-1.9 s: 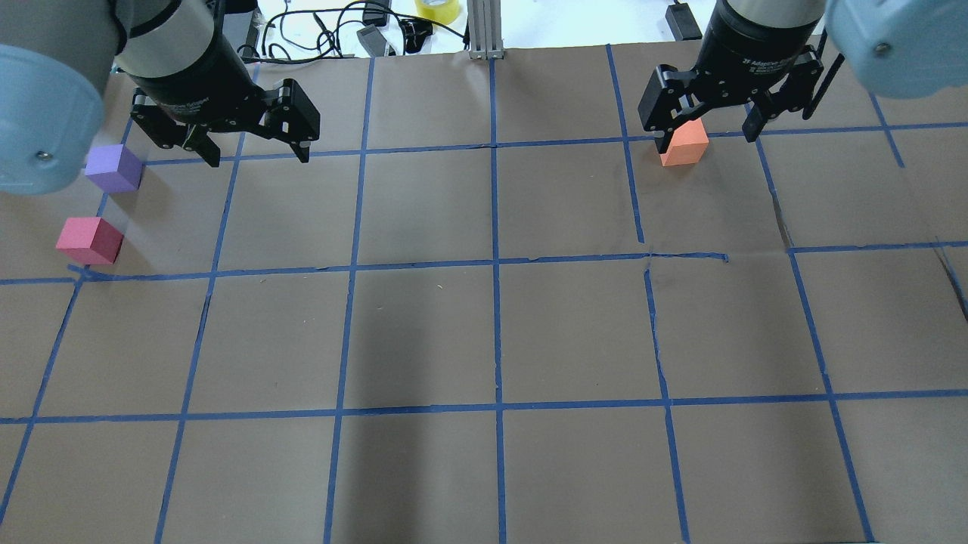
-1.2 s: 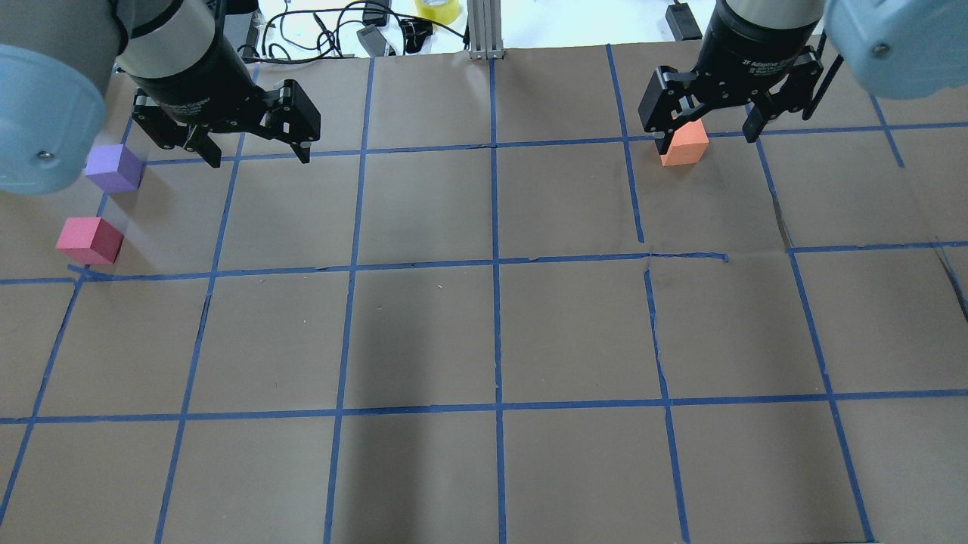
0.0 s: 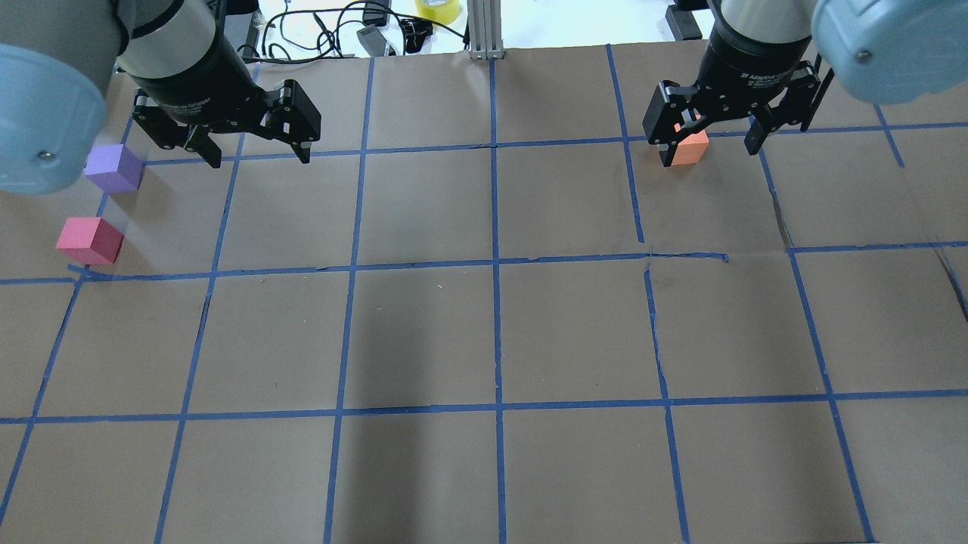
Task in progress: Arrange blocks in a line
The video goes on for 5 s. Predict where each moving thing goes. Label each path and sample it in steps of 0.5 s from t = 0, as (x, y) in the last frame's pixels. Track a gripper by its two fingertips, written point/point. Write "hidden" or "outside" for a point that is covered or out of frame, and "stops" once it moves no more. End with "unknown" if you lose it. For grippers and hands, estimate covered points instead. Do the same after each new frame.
orange block: (682, 142) (682, 142) (682, 142) (682, 142) (682, 142) (682, 142) (682, 141) (674, 134) (630, 123) (540, 137) (482, 170)
robot's right gripper: (669, 157)/(747, 148) (684, 134)/(756, 124) (687, 111)/(749, 99) (686, 115)/(739, 103) (673, 122)/(723, 111) (662, 125)/(710, 116) (658, 138)/(703, 130) (664, 128)/(695, 122) (610, 114)/(642, 109) (517, 130)/(549, 129) (465, 163)/(497, 165)

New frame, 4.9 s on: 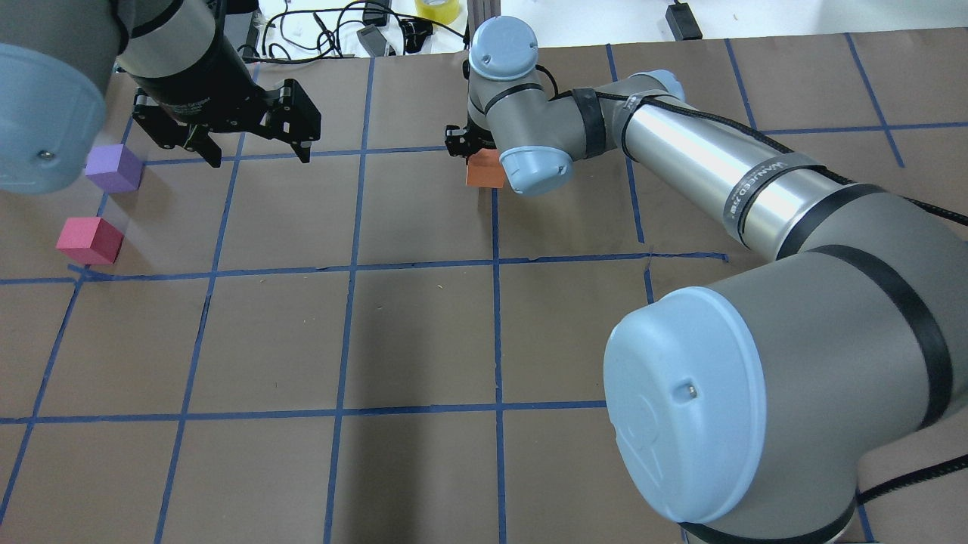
orange block: (487, 166) (469, 181) (466, 184) (464, 186) (463, 187) (463, 187) (463, 187) (463, 187) (462, 188) (454, 182) (377, 158)
robot's left gripper: (223, 160)/(303, 154) (224, 161)/(304, 155) (234, 163)/(312, 158) (266, 144)/(335, 139) (338, 149)/(394, 143) (410, 148)/(460, 141) (433, 163)/(482, 158) (441, 172)/(489, 169) (434, 180)/(477, 180) (439, 178)/(469, 178) (378, 150)/(407, 146)
robot's right gripper: (472, 157)/(504, 157) (455, 173)/(487, 176) (445, 168)/(494, 175) (485, 134)/(543, 137) (571, 115)/(639, 112) (606, 148)/(682, 143) (617, 152)/(694, 146) (626, 155)/(704, 143) (660, 150)/(739, 138) (673, 162)/(755, 151) (676, 173)/(759, 162)

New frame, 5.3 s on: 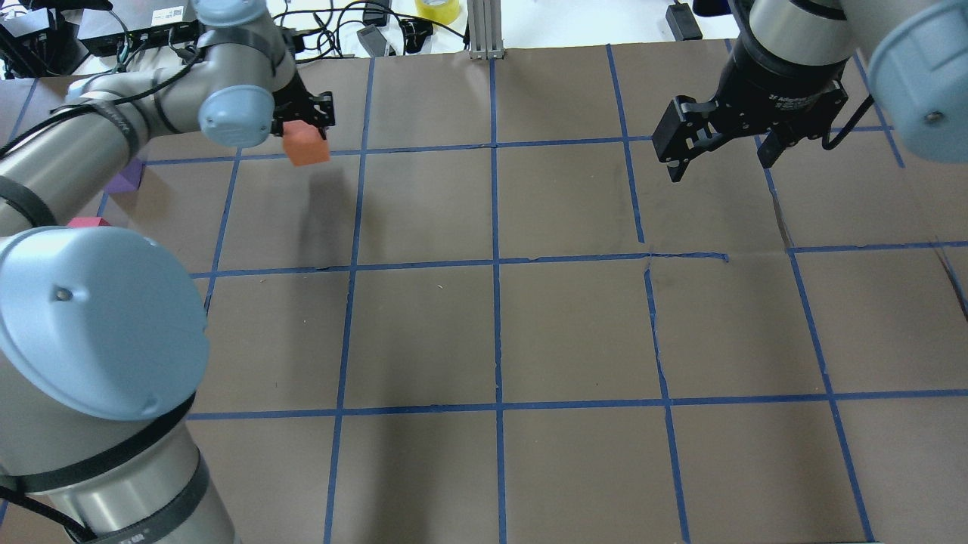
orange block: (306, 142) (185, 153) (118, 162) (85, 170) (87, 180) (92, 188) (101, 195) stops
robot's left gripper: (293, 139)/(323, 134) (160, 149)/(191, 145) (86, 160)/(118, 155) (72, 167)/(103, 163) (74, 177)/(104, 174) (81, 186)/(111, 182) (97, 197)/(125, 194) stops

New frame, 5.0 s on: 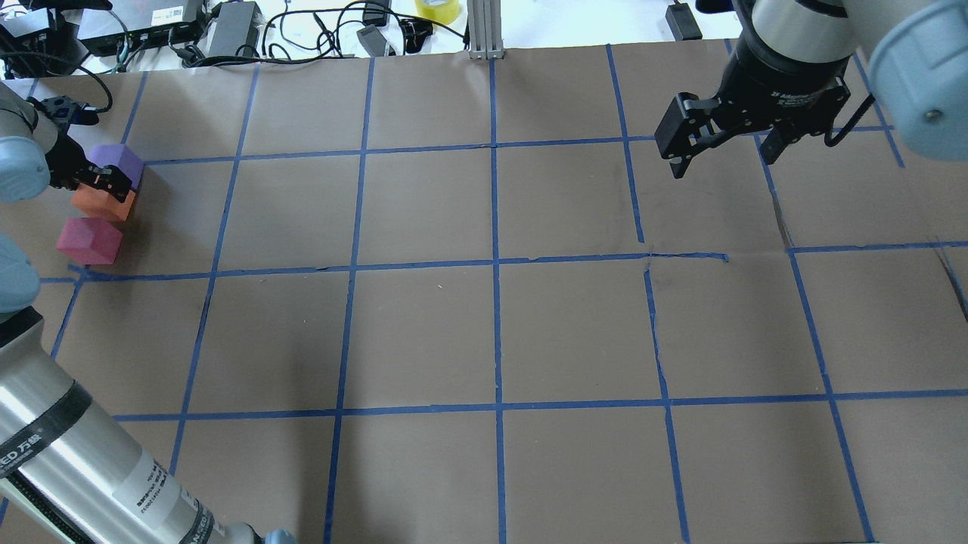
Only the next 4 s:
robot's left gripper: (97, 196)/(124, 198) (81, 194)/(127, 198) (33, 171)/(84, 175) outside outside/(18, 154) (107, 123)/(188, 116) (211, 131)/(289, 124) (235, 140)/(312, 130) (231, 147)/(308, 138)
robot's right gripper: (679, 169)/(762, 157) (679, 170)/(762, 158) (679, 170)/(762, 158) (680, 170)/(763, 158) (681, 171)/(765, 159) (681, 169)/(765, 157) (681, 169)/(764, 157) (681, 177)/(764, 165) (683, 188)/(766, 176)

